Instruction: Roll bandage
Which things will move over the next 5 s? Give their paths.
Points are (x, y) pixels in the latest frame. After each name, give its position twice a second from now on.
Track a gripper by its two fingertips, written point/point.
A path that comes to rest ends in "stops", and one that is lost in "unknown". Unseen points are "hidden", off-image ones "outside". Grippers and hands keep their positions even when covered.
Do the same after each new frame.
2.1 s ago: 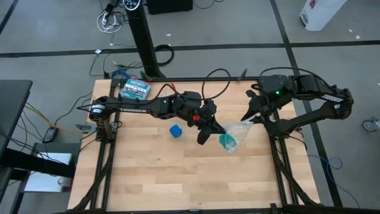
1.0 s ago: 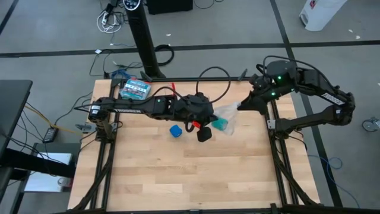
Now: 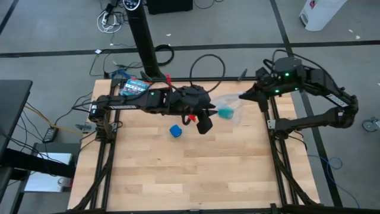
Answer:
clear zip bag: (229, 107) (231, 116) (222, 121) (218, 120) (217, 120) (218, 127) (215, 140) (215, 140) (217, 139) stops
teal bandage roll: (226, 112) (229, 116) (218, 124) (214, 122) (216, 122) (220, 129) (213, 143) (211, 143) (215, 141) stops
robot's left gripper: (215, 107)/(217, 111) (212, 102)/(215, 109) (213, 107)/(215, 113) (210, 111)/(210, 112) (210, 112)/(210, 112) (211, 118)/(211, 118) (206, 130)/(206, 131) (204, 136)/(205, 136) (207, 135)/(207, 136) (208, 136)/(208, 136) (206, 117)/(208, 120)
robot's right gripper: (239, 97)/(239, 97) (239, 110)/(239, 110) (228, 115)/(228, 115) (225, 114)/(225, 114) (236, 118)/(235, 116) (224, 119)/(223, 116) (225, 135)/(225, 132) (230, 134)/(229, 131) (226, 133)/(225, 130) (225, 132)/(225, 132) (232, 127)/(232, 127)

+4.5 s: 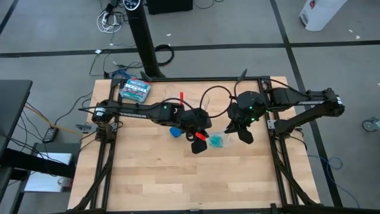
clear zip bag: (217, 139) (219, 138) (220, 136) (223, 138) (219, 149) (216, 156) (210, 160) (206, 165) stops
teal bandage roll: (216, 141) (217, 141) (218, 140) (222, 139) (216, 150) (214, 158) (209, 160) (205, 163) (205, 164) (206, 164) (208, 164)
robot's left gripper: (208, 136)/(208, 136) (206, 117)/(208, 120) (205, 126)/(207, 128) (208, 127)/(211, 130) (209, 145)/(212, 148) (205, 147)/(207, 150) (206, 146)/(208, 149) (209, 141)/(211, 144) (207, 148)/(209, 151) (204, 153)/(206, 155) (199, 158)/(201, 160)
robot's right gripper: (225, 132)/(225, 132) (232, 127)/(232, 127) (230, 127)/(230, 127) (226, 137)/(226, 137) (223, 150)/(224, 150) (221, 158)/(221, 154) (216, 164)/(215, 158) (213, 164)/(212, 158) (222, 157)/(219, 150) (221, 158)/(217, 151) (215, 161)/(212, 157)

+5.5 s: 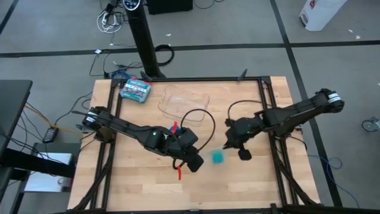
clear zip bag: (212, 156) (216, 143) (223, 130) (219, 133) (216, 134) (216, 131) (216, 131) (216, 131) (215, 131) (210, 132) (208, 133)
teal bandage roll: (217, 157) (218, 148) (227, 133) (220, 139) (217, 139) (217, 134) (217, 133) (217, 134) (215, 135) (208, 135) (205, 135)
robot's left gripper: (197, 149)/(199, 151) (194, 131)/(197, 134) (194, 122)/(197, 128) (198, 119)/(202, 126) (202, 121)/(204, 125) (201, 125)/(201, 125) (204, 126)/(204, 126) (203, 127)/(203, 127) (203, 128)/(203, 128) (202, 128)/(202, 128) (198, 126)/(198, 126)
robot's right gripper: (223, 149)/(223, 149) (231, 139)/(231, 139) (237, 130)/(237, 130) (234, 129)/(234, 129) (230, 131)/(230, 131) (231, 129)/(230, 128) (221, 127)/(221, 121) (204, 131)/(203, 124) (202, 129)/(201, 125) (206, 128)/(206, 128) (221, 131)/(221, 131)

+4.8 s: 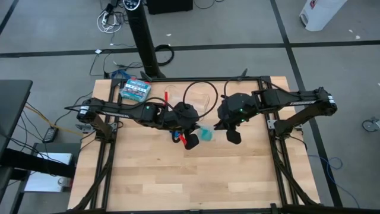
clear zip bag: (208, 132) (208, 134) (204, 136) (203, 140) (203, 143) (206, 147) (210, 148) (204, 150) (193, 160) (182, 159) (170, 153)
teal bandage roll: (205, 135) (204, 136) (201, 140) (203, 144) (203, 146) (206, 150) (211, 151) (202, 153) (191, 163) (180, 161) (169, 155)
robot's left gripper: (199, 126)/(199, 126) (198, 126)/(198, 126) (194, 130)/(194, 130) (197, 136)/(197, 136) (198, 137)/(198, 137) (204, 146)/(204, 146) (204, 146)/(204, 147) (196, 150)/(196, 150) (184, 160)/(184, 160) (170, 155)/(170, 155) (158, 155)/(158, 155)
robot's right gripper: (215, 129)/(215, 129) (226, 134)/(226, 134) (219, 135)/(218, 130) (213, 142)/(212, 135) (208, 145)/(206, 139) (210, 147)/(211, 143) (211, 152)/(212, 147) (219, 148)/(218, 142) (212, 150)/(210, 145) (200, 147)/(198, 141) (181, 144)/(180, 139)

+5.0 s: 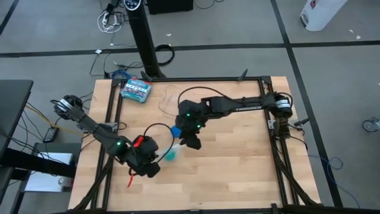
clear zip bag: (170, 153) (167, 157) (166, 158) (167, 159) (167, 159) (167, 160) (167, 160) (168, 160) (171, 157) (176, 149) (179, 146)
teal bandage roll: (169, 155) (166, 158) (164, 160) (165, 161) (165, 162) (165, 162) (165, 162) (166, 163) (169, 160) (176, 151) (180, 146)
blue bandage roll: (176, 131) (176, 131) hidden hidden hidden hidden hidden hidden (178, 131) (182, 134) (183, 137)
robot's left gripper: (158, 155)/(158, 155) (154, 158)/(154, 158) (154, 160)/(154, 161) (155, 161)/(155, 161) (155, 161)/(155, 161) (155, 162)/(155, 162) (155, 162)/(155, 162) (155, 162)/(155, 162) (162, 159)/(162, 159) (169, 151)/(169, 151) (172, 148)/(172, 148)
robot's right gripper: (181, 144)/(180, 139) (177, 139)/(175, 133) (177, 138)/(174, 129) (177, 137)/(173, 129) (176, 136)/(172, 128) (177, 133)/(174, 126) (176, 131)/(176, 129) (178, 131)/(178, 131) (176, 137)/(176, 137) (182, 134)/(182, 134) (184, 137)/(184, 137)

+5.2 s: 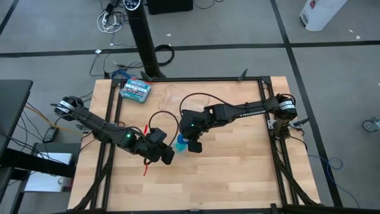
clear zip bag: (180, 146) (180, 146) (181, 147) (181, 148) (181, 148) (181, 148) (181, 149) (181, 150) (181, 151) (181, 152) (181, 154)
teal bandage roll: (180, 146) (180, 146) (180, 148) (181, 150) (181, 150) (181, 151) (180, 151) (180, 152) (180, 153) (180, 155) (178, 157)
blue bandage roll: (183, 139) (184, 141) (183, 137) (181, 133) (185, 134) (185, 136) (184, 138) (183, 140) (183, 143) (183, 149) (184, 151)
robot's right gripper: (184, 138)/(184, 138) (184, 140)/(184, 140) (188, 144)/(188, 144) (184, 132)/(184, 132) (187, 134)/(187, 134) (186, 136)/(186, 136) (186, 138)/(186, 138) (180, 135)/(180, 135) (180, 143)/(180, 143) (183, 150)/(183, 150) (182, 153)/(182, 153)

